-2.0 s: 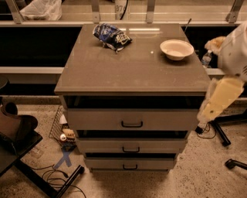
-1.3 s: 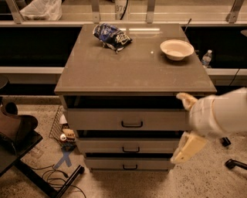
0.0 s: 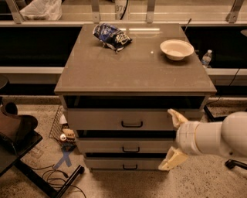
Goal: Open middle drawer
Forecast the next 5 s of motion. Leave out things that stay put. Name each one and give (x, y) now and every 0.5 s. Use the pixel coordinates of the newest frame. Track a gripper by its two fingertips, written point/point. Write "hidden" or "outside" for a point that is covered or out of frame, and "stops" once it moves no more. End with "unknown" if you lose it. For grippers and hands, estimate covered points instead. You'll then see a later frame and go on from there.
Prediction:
robot gripper: (168, 111)/(159, 168) (166, 123)/(159, 177) (164, 135)/(158, 185) (160, 137)/(156, 184) (158, 137)/(154, 183) (162, 135)/(155, 177) (165, 132)/(157, 171) (165, 131)/(158, 168) (163, 131)/(157, 168) (159, 134)/(155, 162) (158, 137)/(155, 154)

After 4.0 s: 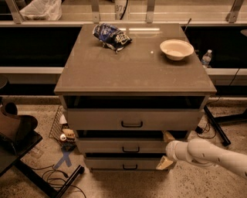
grey drawer with black handle: (131, 145) (131, 145) (131, 146) (131, 147) (131, 148) (131, 149) (131, 151) (131, 152) (131, 152) (131, 153) (131, 154)
robot gripper: (163, 131)/(157, 168) (159, 134)/(155, 162) (158, 137)/(155, 154) (157, 139)/(155, 148) (157, 141)/(155, 148) (157, 145)/(156, 153) (158, 149)/(156, 158) (159, 151)/(157, 161) (159, 151)/(157, 160) (160, 154)/(159, 163) (162, 157)/(161, 166)

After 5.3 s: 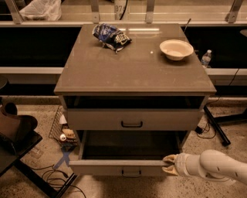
robot gripper: (163, 159)/(162, 168) (165, 162)/(165, 170) outside outside outside (179, 191)/(180, 195) (174, 182)/(175, 188) (174, 177)/(177, 190) (176, 161)/(185, 196) (173, 161)/(182, 196) (170, 162)/(178, 196)

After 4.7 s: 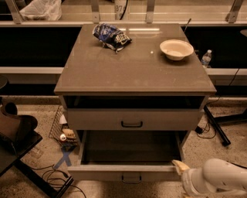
grey drawer with black handle: (132, 157) (132, 157) (132, 157) (132, 158) (132, 158) (132, 158) (132, 162) (132, 166) (132, 166) (131, 168) (131, 171)
robot gripper: (173, 161)/(181, 196) (168, 162)/(177, 196) (164, 164)/(173, 196) (162, 165)/(169, 196) (161, 166)/(167, 191) (161, 166)/(166, 188) (162, 173)/(166, 189) (164, 182)/(167, 192) (167, 184)/(170, 195) (171, 188)/(174, 196) (176, 196)/(178, 196)

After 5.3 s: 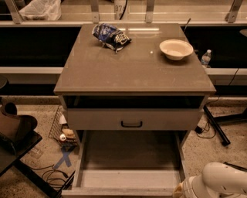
robot gripper: (173, 193)/(174, 196) (172, 187)/(173, 192) (170, 183)/(172, 189) (169, 184)/(171, 190) (168, 184)/(170, 190) (170, 179)/(172, 185) (173, 171)/(175, 177) (168, 168)/(170, 174) (166, 172)/(167, 178) (163, 176)/(164, 181) (162, 182)/(163, 187)

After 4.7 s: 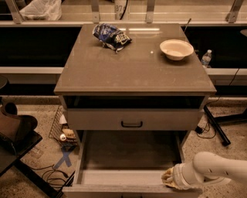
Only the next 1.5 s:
grey drawer with black handle: (132, 167) (132, 171) (132, 173) (132, 175)
robot gripper: (162, 178)/(163, 183) (161, 184)/(163, 189) (162, 190)/(164, 194) (163, 195)/(165, 196)

